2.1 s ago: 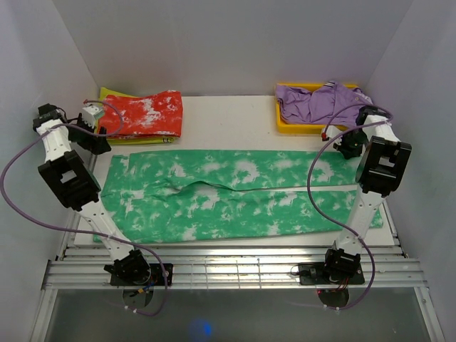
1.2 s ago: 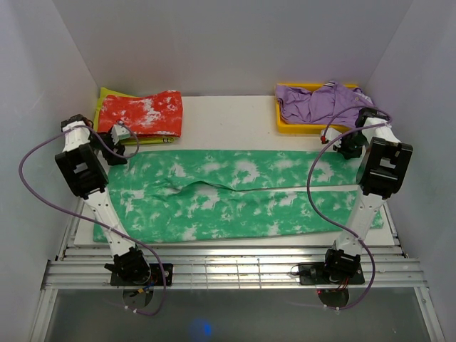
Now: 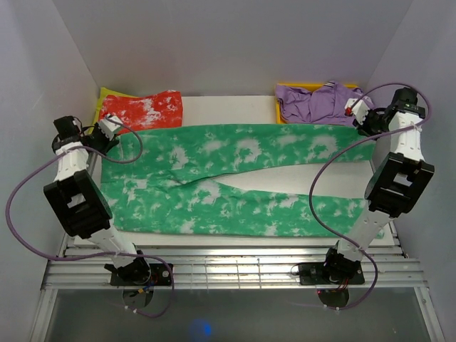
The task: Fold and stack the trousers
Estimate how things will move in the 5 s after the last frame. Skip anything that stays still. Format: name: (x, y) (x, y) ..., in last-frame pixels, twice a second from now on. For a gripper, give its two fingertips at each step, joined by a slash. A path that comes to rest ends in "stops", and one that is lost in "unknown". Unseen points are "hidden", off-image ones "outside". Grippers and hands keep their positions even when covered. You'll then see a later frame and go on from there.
green tie-dye trousers: (231, 181) (230, 178) (230, 192) (224, 211) (224, 216) (224, 220) (224, 220) (224, 211) (223, 205) (222, 198) (221, 194)
robot's left gripper: (117, 141)/(117, 141) (107, 138)/(107, 138) (98, 166)/(98, 166) (107, 210)/(107, 210) (97, 212)/(97, 212) (66, 219)/(86, 228) (120, 208)/(130, 222) (128, 193)/(136, 199) (120, 165)/(137, 175) (112, 147)/(133, 153) (118, 154)/(137, 158)
robot's right gripper: (359, 133)/(359, 133) (363, 121)/(363, 121) (379, 156)/(379, 156) (365, 210)/(365, 210) (368, 212)/(368, 212) (390, 217)/(407, 199) (354, 200)/(361, 179) (341, 216)/(350, 203) (350, 167)/(370, 155) (354, 186)/(378, 187) (359, 200)/(375, 209)

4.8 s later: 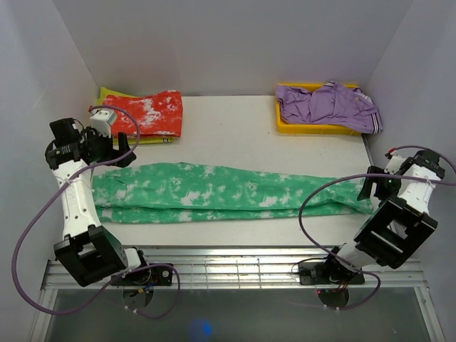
green tie-dye trousers: (221, 194) (221, 194) (221, 194) (219, 193) (216, 191) (215, 189) (215, 186) (216, 181) stops
robot's left gripper: (116, 151)/(135, 156) (121, 157)/(138, 159) (119, 154)/(137, 156) (129, 180)/(138, 178) (117, 191)/(121, 190) (111, 187)/(115, 186) (114, 187)/(118, 185) (116, 185)/(121, 183) (121, 188)/(126, 186) stops
robot's right gripper: (358, 198)/(378, 205) (358, 202)/(373, 211) (355, 205)/(370, 215) (352, 212)/(368, 220) (355, 210)/(372, 217) (339, 211)/(351, 218) (342, 199)/(342, 199) (342, 176)/(356, 183) (334, 191)/(345, 200) (338, 183)/(347, 193) (344, 186)/(344, 186)

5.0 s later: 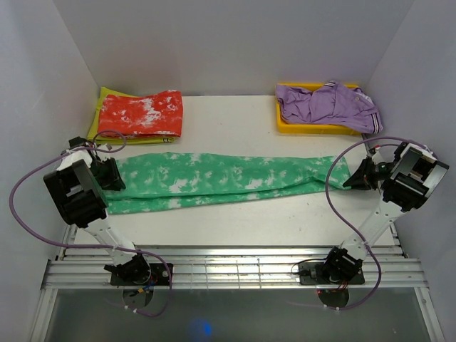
robot's left gripper: (119, 189)/(124, 187) (119, 190)/(124, 187) (119, 190)/(124, 188) (119, 190)/(125, 188) (119, 190)/(124, 188) (119, 190)/(126, 187) (120, 157)/(131, 162) (148, 193)/(152, 202) (153, 190)/(155, 198) (142, 190)/(146, 198) (140, 190)/(144, 198)
robot's right gripper: (344, 185)/(345, 187) (350, 172)/(350, 172) (348, 181)/(349, 181) (347, 161)/(359, 166) (339, 158)/(339, 158) (341, 152)/(345, 153) (340, 139)/(355, 135) (267, 172)/(270, 162) (240, 181)/(241, 171) (222, 195)/(222, 185) (220, 189)/(220, 189)

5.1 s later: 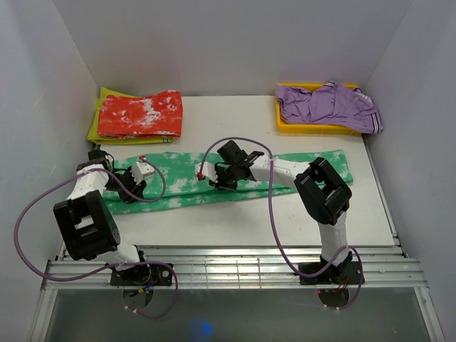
robot's left gripper: (140, 190)/(144, 198) (137, 194)/(139, 198) (129, 184)/(129, 184) (137, 215)/(137, 215) (143, 215)/(143, 215) (143, 201)/(143, 201) (142, 185)/(147, 192) (150, 194)/(155, 202) (136, 187)/(151, 204) (139, 192)/(151, 209) (138, 196)/(150, 213)
robot's right gripper: (220, 189)/(220, 189) (219, 187)/(219, 187) (214, 182)/(214, 182) (221, 194)/(221, 194) (224, 191)/(224, 191) (219, 168)/(220, 164) (198, 183)/(198, 183) (190, 189)/(192, 184) (182, 189)/(183, 180) (181, 199)/(181, 192) (175, 202)/(174, 196)

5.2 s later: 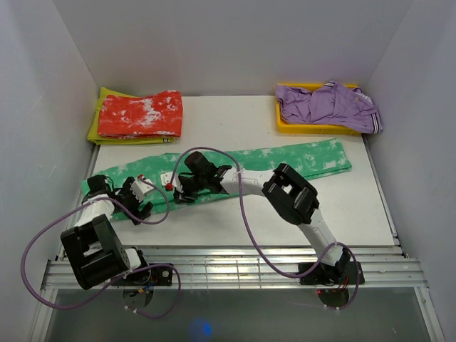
robot's left gripper: (138, 196)/(150, 213) (138, 196)/(150, 213) (138, 196)/(150, 213) (138, 196)/(150, 213) (138, 196)/(150, 213) (120, 179)/(134, 195) (97, 197)/(108, 210) (93, 198)/(101, 212) (96, 198)/(102, 214) (99, 203)/(103, 213) (100, 202)/(104, 214)
robot's right gripper: (176, 202)/(175, 196) (176, 198)/(176, 198) (173, 195)/(173, 195) (179, 206)/(179, 206) (176, 201)/(176, 201) (179, 196)/(179, 196) (181, 197)/(181, 197) (179, 195)/(179, 195) stops

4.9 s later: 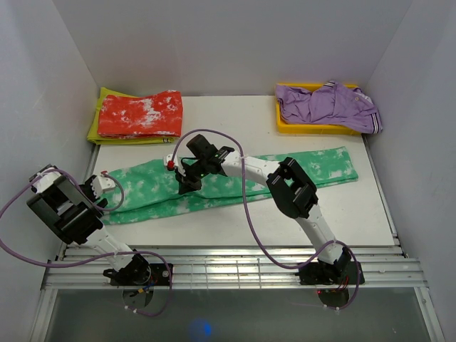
robot's left gripper: (98, 199)/(103, 214) (100, 203)/(100, 203) (92, 188)/(92, 188) (109, 226)/(109, 226) (114, 218)/(114, 218) (118, 212)/(118, 212) (118, 212)/(118, 212) (113, 204)/(113, 204) (112, 203)/(112, 203) (106, 195)/(106, 195) (115, 218)/(115, 218)
robot's right gripper: (179, 193)/(179, 193) (179, 193)/(179, 193) (179, 187)/(179, 187) (188, 208)/(188, 208) (193, 198)/(192, 192) (171, 189)/(171, 189) (165, 204)/(165, 204) (164, 208)/(164, 208) (161, 210)/(161, 210) (159, 207)/(159, 207) (158, 204)/(158, 204)

